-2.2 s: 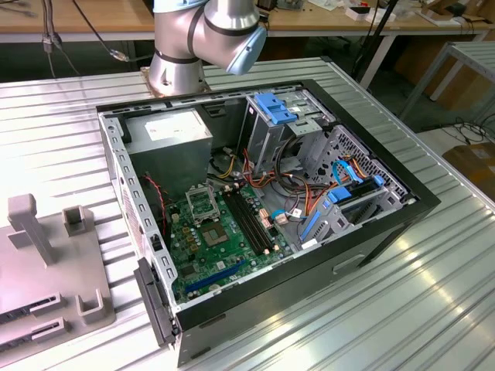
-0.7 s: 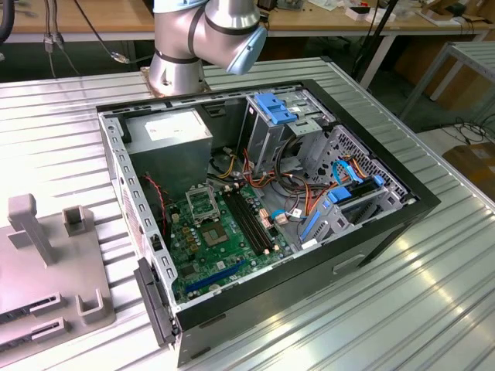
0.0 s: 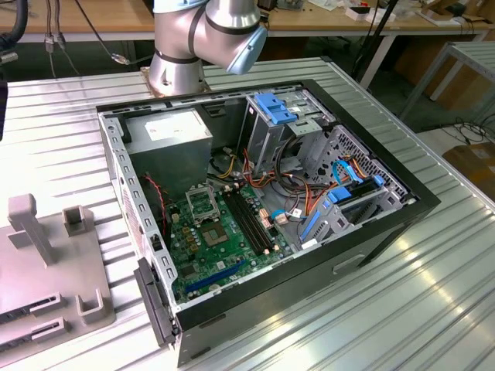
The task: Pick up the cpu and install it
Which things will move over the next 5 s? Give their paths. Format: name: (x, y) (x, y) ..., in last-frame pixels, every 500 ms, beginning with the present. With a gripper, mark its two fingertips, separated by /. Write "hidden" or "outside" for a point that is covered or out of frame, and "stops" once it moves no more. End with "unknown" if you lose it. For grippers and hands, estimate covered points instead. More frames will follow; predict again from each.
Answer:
silver square CPU chip: hidden hidden hidden hidden hidden hidden (0, 170) (1, 168) (4, 168) (8, 167) (12, 166)
gripper: outside outside outside outside (0, 169)/outside (6, 168)/outside (12, 167)/outside (18, 166)/outside (24, 165)/outside (30, 164)/outside (35, 163)/outside

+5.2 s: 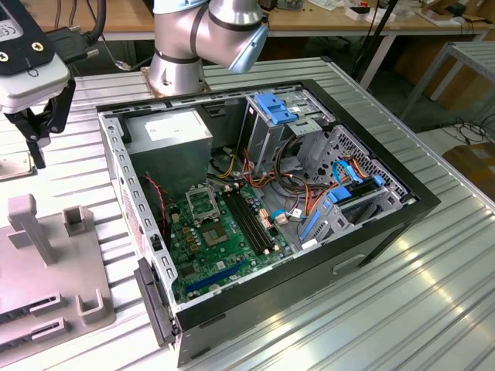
silver square CPU chip: (14, 166) (19, 165) (25, 164) (30, 163) (33, 162) (39, 161) (44, 161) (50, 159) (55, 158) (60, 157) (64, 156)
gripper: (37, 162)/outside (42, 161)/outside (48, 160)/(4, 168) (53, 159)/(9, 167) (56, 159)/(13, 166) (61, 158)/(18, 165) (65, 157)/(23, 164) (70, 156)/(29, 163) (75, 155)/(34, 162) (80, 155)/(39, 161) (84, 154)/(44, 160)

